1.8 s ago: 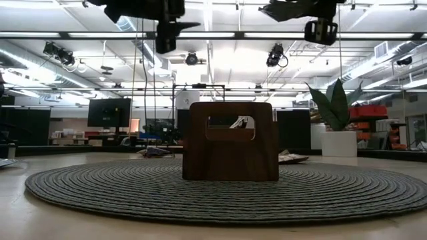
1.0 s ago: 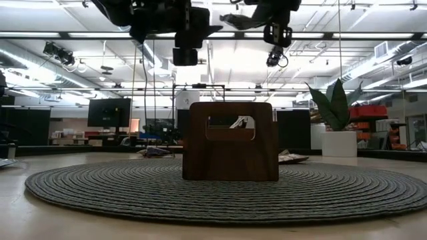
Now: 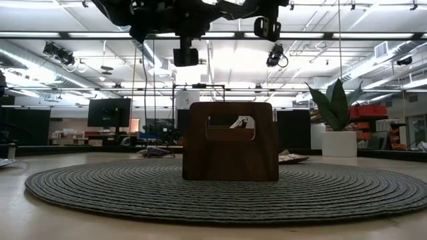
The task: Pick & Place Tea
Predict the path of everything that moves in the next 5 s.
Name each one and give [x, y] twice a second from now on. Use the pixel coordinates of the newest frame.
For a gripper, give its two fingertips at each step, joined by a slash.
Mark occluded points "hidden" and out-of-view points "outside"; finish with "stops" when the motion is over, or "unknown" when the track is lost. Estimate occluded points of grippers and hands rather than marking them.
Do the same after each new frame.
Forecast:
silvery tea packet: [225, 11] [234, 20] hidden hidden hidden hidden hidden hidden hidden [236, 67] [241, 96]
robot's left gripper: [221, 12]/[221, 10] [224, 20]/[224, 19] outside outside outside outside outside outside outside outside outside
robot's right gripper: [241, 15]/[241, 16] outside/[251, 4] outside outside outside outside outside outside [252, 7]/[252, 7] [248, 62]/[248, 62] [256, 84]/[256, 84]

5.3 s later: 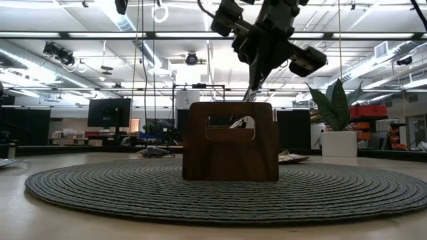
silvery tea packet: [246, 104] [244, 121] [244, 123] [240, 125] stops
purple tea packet: [158, 152] [158, 152] [158, 152] [158, 152] [158, 152] [158, 152] [158, 152] [158, 152] [157, 153] [153, 153] [152, 144]
robot's left gripper: outside outside outside outside [162, 16]/[163, 14] [170, 71]/[173, 65] [166, 124]/[168, 121] [156, 146]/[153, 147] [161, 145]/[159, 147] [155, 154]/[152, 156] [153, 154]/[153, 154]
robot's right gripper: [254, 89]/[254, 89] [253, 107]/[253, 107] [250, 110]/[253, 111] [245, 99]/[257, 105] [255, 67]/[268, 77] [269, 67]/[276, 73] [268, 52]/[273, 57] stops

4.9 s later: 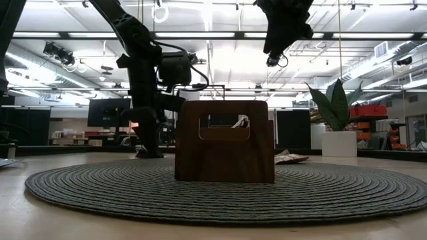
purple tea packet: [149, 153] [160, 110] [170, 68] [181, 33] [187, 13] [187, 6] [188, 2] [193, 3] [211, 11] [230, 19] [243, 32]
robot's left gripper: [154, 155]/[154, 155] [162, 114]/[162, 114] [171, 52]/[171, 52] [178, 17]/[178, 17] outside outside outside outside [181, 3]/[181, 1] [173, 5]/[173, 3] [172, 5]/[172, 3]
robot's right gripper: [265, 52]/[272, 56] [258, 48]/[264, 53] [227, 16]/[230, 24] outside/[217, 7] outside outside/[196, 3] outside outside outside [228, 4]/[228, 4] [258, 15]/[258, 15]

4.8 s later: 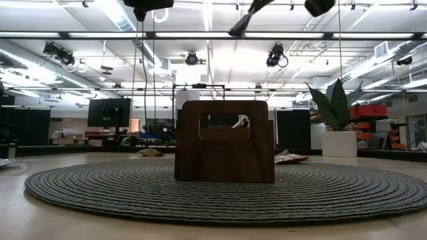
purple tea packet: [242, 23] [245, 44] [228, 87] [235, 110] [231, 121] [229, 120] [227, 116] stops
robot's left gripper: [173, 6]/[173, 4] [170, 5]/[170, 3] [170, 6]/[170, 4] [168, 11]/[168, 9] [168, 12]/[168, 11] [167, 12]/[167, 11] [167, 13]/[167, 11] [148, 24]/[148, 21] [102, 34]/[96, 18] [50, 74]/[35, 48] [2, 133]/outside
robot's right gripper: [250, 12]/[250, 12] [258, 28]/[258, 28] [235, 70]/[235, 70] [246, 92]/[246, 92] [235, 113]/[235, 113] [231, 109]/[240, 114] [239, 81]/[249, 87] [241, 47]/[250, 53] [251, 31]/[258, 37] [253, 24]/[259, 30] [258, 14]/[263, 20]

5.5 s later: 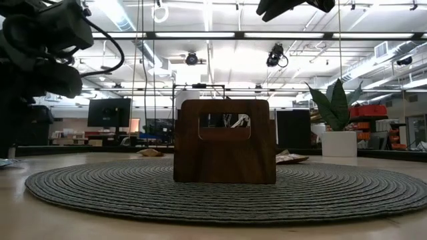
pale blue tea packet: [3, 163] [2, 163] [12, 162] [33, 160] [101, 107] [172, 46] [197, 24] [203, 15] [206, 12] [219, 14] [251, 26]
robot's left gripper: [4, 147]/outside outside outside [24, 164]/[24, 164] [94, 115]/[94, 115] [175, 47]/[176, 47] [188, 34]/[188, 34] [196, 21]/[196, 21] [196, 20]/[196, 19] [193, 29]/[194, 22] [184, 41]/[184, 35]
robot's right gripper: [258, 14]/[264, 20] [258, 15]/[264, 21] [258, 16]/[263, 21] [256, 19]/[262, 24] [245, 18]/[251, 24] [231, 5]/[237, 12] outside outside/[217, 13] [211, 7]/[212, 8] [225, 2]/[225, 2] [260, 6]/[260, 6]

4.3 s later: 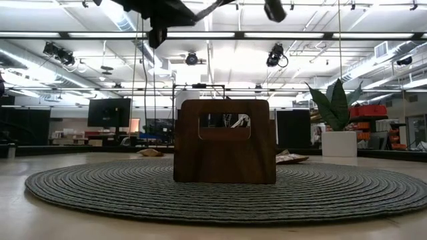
purple tea packet: [227, 116] [227, 116] [227, 116] [219, 119] [209, 123] stops
pale blue tea packet: [209, 10] [240, 22] [260, 45] [256, 78] [245, 95] [236, 100] [232, 113] [236, 122] [236, 126] stops
robot's left gripper: [194, 25]/[195, 20] [185, 40]/[185, 34] [184, 41]/[184, 35] [183, 43]/[183, 37] [177, 30]/[176, 24] [172, 21]/[171, 15] stops
robot's right gripper: [217, 3]/[218, 3] [243, 3]/[243, 3] [272, 26]/[272, 26] [263, 72]/[263, 72] [247, 87]/[247, 87] [245, 91]/[245, 91] [238, 108]/[239, 108] [239, 102]/[253, 108] [216, 57]/[233, 69] [192, 77]/[210, 89] [199, 99]/[218, 110]

